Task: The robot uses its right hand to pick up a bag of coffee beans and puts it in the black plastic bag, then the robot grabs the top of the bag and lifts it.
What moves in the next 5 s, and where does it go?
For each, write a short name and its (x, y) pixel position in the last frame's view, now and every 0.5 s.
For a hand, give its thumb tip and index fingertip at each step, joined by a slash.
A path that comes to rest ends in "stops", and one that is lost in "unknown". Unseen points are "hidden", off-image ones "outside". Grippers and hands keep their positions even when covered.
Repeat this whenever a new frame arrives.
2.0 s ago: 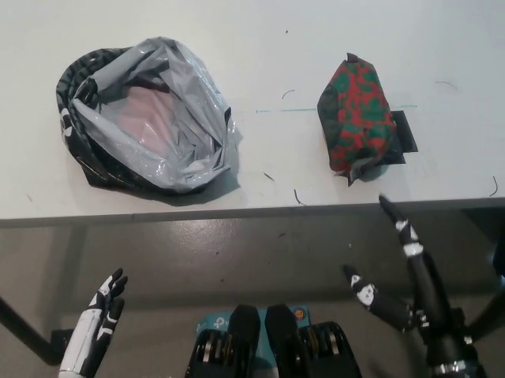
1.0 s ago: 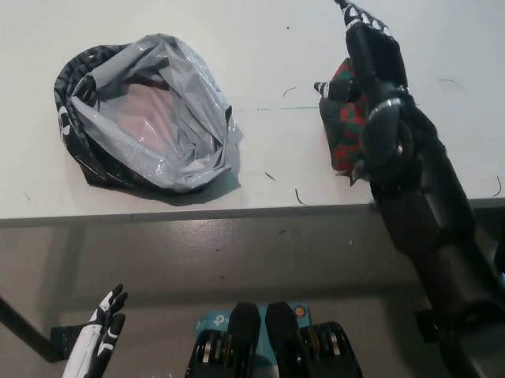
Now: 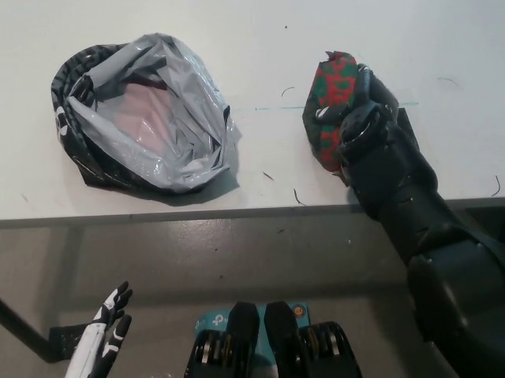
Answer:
red and green coffee bean bag: (340, 117) (336, 117) (342, 115) (369, 97) (367, 76) (330, 36) (257, 6) (171, 24) (150, 48) (143, 60) (146, 56)
left robot hand: (129, 316)/(127, 282) (129, 315)/(127, 281) (129, 310)/(127, 276) (130, 306)/(128, 272) (131, 305)/(129, 271) (134, 304)/(132, 269) (142, 307)/(139, 272) (152, 309)/(147, 272) (166, 308)/(159, 268) (174, 306)/(167, 267) (180, 307)/(173, 267)
right robot hand: (316, 115)/(361, 67) (318, 111)/(366, 80) (342, 105)/(380, 99) (379, 93)/(401, 102) (374, 74)/(372, 91) (331, 35)/(309, 45) (251, 2)/(239, 11) (171, 11)/(176, 30) (154, 29)/(171, 36) (146, 36)/(171, 28) (143, 34)/(166, 11)

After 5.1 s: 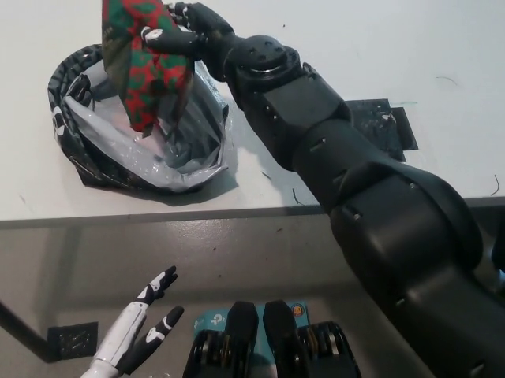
red and green coffee bean bag: (147, 55) (137, 124) (135, 126) (135, 126) (135, 126) (135, 126) (135, 126) (135, 126) (135, 126) (140, 133) (146, 137)
black plastic bag with grey lining: (140, 115) (138, 128) (135, 129) (135, 129) (135, 129) (135, 129) (135, 129) (135, 129) (135, 129) (141, 134) (148, 133)
left robot hand: (181, 307)/(174, 267) (187, 309)/(178, 266) (193, 305)/(187, 261) (196, 304)/(189, 259) (197, 305)/(189, 259) (198, 306)/(190, 260) (198, 304)/(190, 259) (198, 301)/(191, 255) (200, 298)/(193, 251) (201, 293)/(195, 247) (200, 288)/(197, 244)
right robot hand: (142, 33)/(164, 8) (142, 13)/(162, 0) (122, 19)/(138, 0) (158, 76)/(166, 13) (193, 118)/(209, 44) (184, 126)/(214, 66) (178, 131)/(212, 81) (185, 145)/(218, 98) (180, 146)/(217, 110) (185, 138)/(220, 122) (196, 120)/(225, 113)

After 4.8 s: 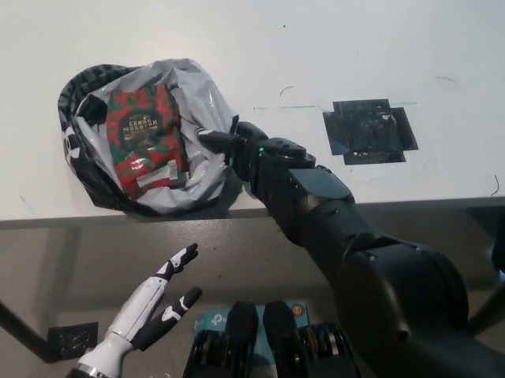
red and green coffee bean bag: (146, 140) (145, 131) (151, 128) (163, 132) (176, 132) (190, 128) stops
black plastic bag with grey lining: (148, 139) (148, 124) (152, 113) (160, 109) (171, 110) (185, 112) (188, 113) (188, 113) (188, 113) (191, 116) (192, 116)
left robot hand: (200, 289)/(196, 244) (199, 287)/(197, 243) (200, 285)/(198, 242) (201, 284)/(199, 240) (203, 284)/(201, 240) (203, 283)/(202, 238) (202, 281)/(201, 238) (203, 282)/(201, 238) (205, 284)/(203, 238) stops
right robot hand: (197, 132)/(226, 128) (193, 101)/(222, 89) (192, 74)/(216, 55) (194, 66)/(216, 42) (206, 68)/(222, 31) (220, 77)/(232, 25) (240, 64)/(247, 17) (244, 91)/(263, 26) (242, 108)/(261, 49) (256, 97)/(262, 64) (262, 90)/(262, 66)

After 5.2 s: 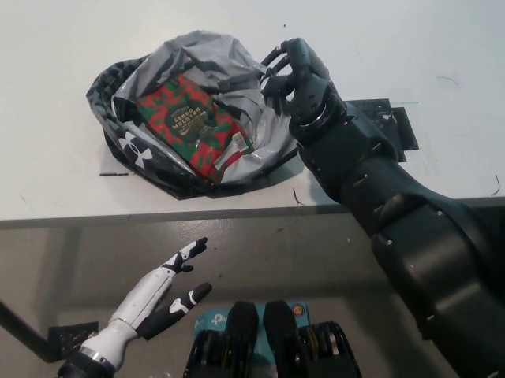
red and green coffee bean bag: (194, 127) (190, 117) (189, 112) (192, 112) (196, 112) (208, 108) (208, 110) (186, 100) (174, 94) stops
black plastic bag with grey lining: (192, 116) (186, 97) (179, 82) (184, 84) (187, 84) (201, 100) (208, 103) (181, 80) (170, 69) (172, 70) (171, 66)
left robot hand: (211, 285)/(207, 239) (209, 283)/(205, 239) (212, 281)/(207, 235) (214, 280)/(208, 234) (218, 285)/(211, 237) (217, 293)/(210, 247) (215, 292)/(211, 247) (215, 288)/(211, 244) (217, 287)/(213, 243) (220, 290)/(217, 245) (224, 296)/(220, 250)
right robot hand: (263, 89)/(263, 64) (243, 46)/(239, 17) (209, 8)/(217, 0) (223, 12)/(230, 0) (231, 19)/(238, 0) (265, 103)/(261, 64) (266, 106)/(264, 71) (215, 16)/(221, 0) (197, 0)/(211, 0) stops

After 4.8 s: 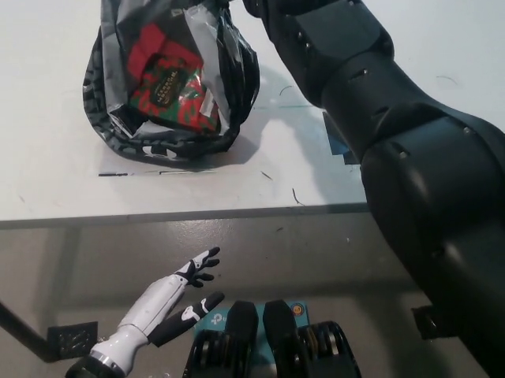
red and green coffee bean bag: (174, 94) (171, 94) (189, 85) (195, 76) (189, 65) (183, 63) (183, 102) (199, 121) (210, 123) stops
black plastic bag with grey lining: (172, 69) (170, 61) (198, 52) (213, 35) (211, 25) (204, 25) (196, 63) (207, 86) (219, 89) (223, 87) (225, 87)
left robot hand: (223, 295)/(219, 249) (226, 299)/(221, 253) (226, 298)/(222, 253) (229, 302)/(225, 257) (232, 309)/(230, 264) (246, 321)/(243, 276) (251, 326)/(246, 280) (252, 328)/(247, 282) (249, 333)/(244, 287) (246, 339)/(240, 294) (239, 340)/(232, 296)
right robot hand: (199, 0)/(213, 0) (197, 0)/(211, 0) (207, 0)/(221, 0) (209, 0)/(223, 0) (207, 0)/(221, 0) (203, 0)/(217, 0) (213, 0)/(225, 0) (271, 44)/(289, 42) (304, 36)/(336, 28) (328, 4)/(368, 0) (396, 48)/(436, 5)

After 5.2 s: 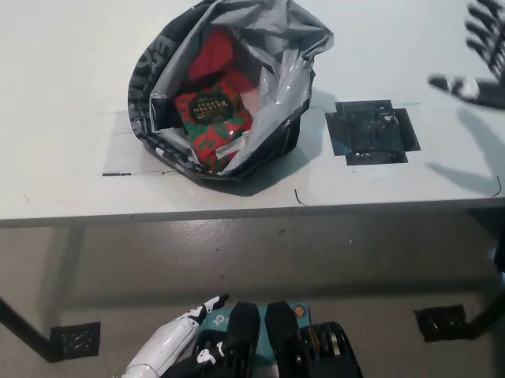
left robot hand: (236, 339)/(228, 296) (218, 331)/(207, 293) (191, 311)/(184, 278) (187, 319)/(178, 283) (189, 339)/(177, 296) (191, 336)/(178, 294) (189, 329)/(177, 287) (190, 329)/(176, 285) (190, 359)/(179, 325) (183, 374)/(170, 343) (177, 370)/(160, 335)
right robot hand: (429, 80)/(469, 8) (427, 251)/(469, 154) (367, 334)/(403, 242) (348, 354)/(380, 270) (338, 370)/(367, 284) (331, 373)/(357, 286) (327, 367)/(350, 278) (324, 363)/(346, 274) (317, 373)/(334, 295) (313, 376)/(328, 315) (312, 376)/(327, 324)

